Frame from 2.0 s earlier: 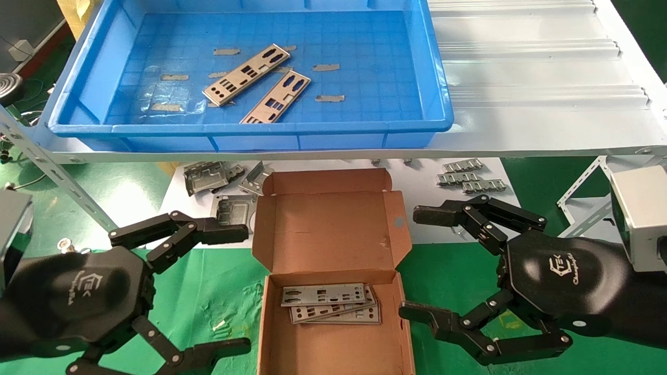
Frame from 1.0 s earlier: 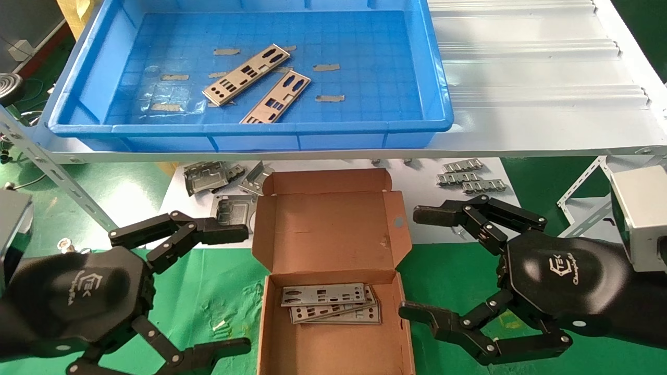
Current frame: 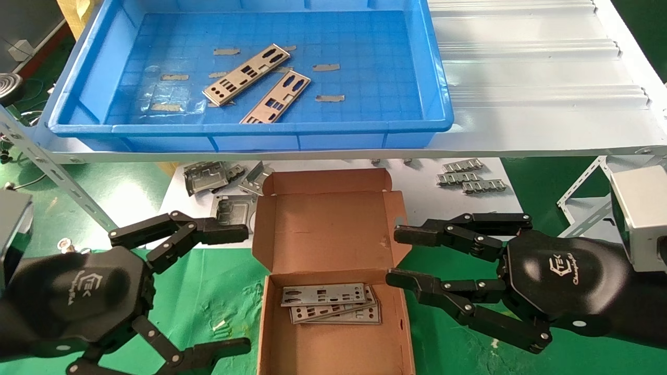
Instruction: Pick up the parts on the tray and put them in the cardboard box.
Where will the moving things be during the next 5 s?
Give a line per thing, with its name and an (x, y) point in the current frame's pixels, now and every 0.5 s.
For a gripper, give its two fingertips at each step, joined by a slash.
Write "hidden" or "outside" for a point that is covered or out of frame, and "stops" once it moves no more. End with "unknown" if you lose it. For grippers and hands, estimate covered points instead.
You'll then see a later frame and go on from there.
metal I/O shield plate: (246, 75) (246, 75) (246, 75) (246, 75) (246, 75) (246, 75) (246, 75) (246, 75) (246, 75) (241, 70) (233, 62)
metal I/O shield plate: (274, 102) (274, 102) (274, 102) (274, 102) (274, 102) (274, 102) (274, 102) (274, 102) (274, 102) (267, 94) (255, 82)
blue plastic tray: (254, 69) (254, 69) (254, 69) (254, 69) (254, 69) (254, 69) (254, 69) (254, 69) (254, 69) (249, 64) (240, 55)
robot's left gripper: (241, 335)/(241, 245) (241, 335)/(241, 245) (257, 293)/(251, 209) (284, 112)/(263, 53) (299, 80)/(275, 39) (291, 89)/(266, 55) (290, 94)/(265, 62) (296, 98)/(271, 67) (297, 101)/(274, 72) (288, 91)/(273, 72) (280, 68)/(274, 62)
robot's right gripper: (392, 282)/(398, 229) (389, 263)/(391, 245) (389, 256)/(390, 251) (389, 256)/(390, 251) (389, 256)/(390, 251) (389, 256)/(390, 251) (389, 256)/(390, 251) (389, 261)/(391, 246) (392, 281)/(397, 230) (400, 301)/(407, 217) (405, 309)/(412, 213)

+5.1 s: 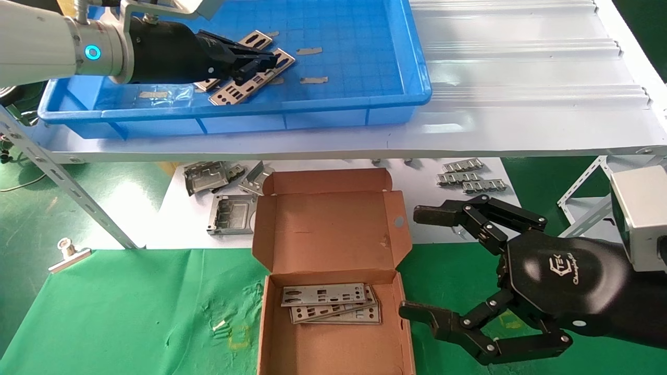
metal I/O shield plate: (231, 60) (231, 73) (231, 73) (231, 73) (231, 73) (231, 73) (234, 71) (239, 68) (247, 34) (287, 90) (316, 194)
metal I/O shield plate: (252, 79) (251, 95) (251, 94) (251, 94) (251, 94) (251, 94) (252, 95) stops
blue plastic tray: (239, 53) (239, 66) stops
robot's left gripper: (281, 65)/(277, 61) (288, 58)/(286, 56) (272, 50)/(269, 47) (268, 58)/(257, 47) (268, 66)/(244, 45) (268, 68)/(241, 46) (267, 67)/(249, 52) (268, 57)/(257, 47) (276, 25)/(265, 14) (322, 79)/(316, 63) (337, 190)/(335, 171)

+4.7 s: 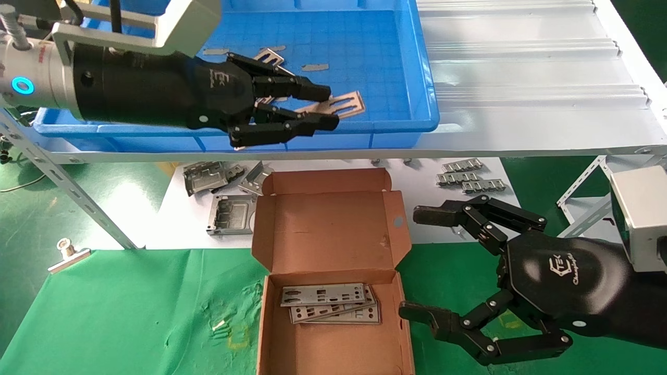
metal I/O shield plate: (298, 121) (327, 243) (327, 280) (327, 303) stops
robot's left gripper: (328, 117)/(324, 99) (343, 239)/(342, 220) (344, 296)/(343, 279) (349, 302)/(346, 279) (351, 307)/(344, 266) (346, 308)/(337, 256) (326, 300)/(316, 243) (301, 298)/(291, 235) (271, 309)/(265, 235) (241, 335)/(241, 244) (238, 339)/(239, 246)

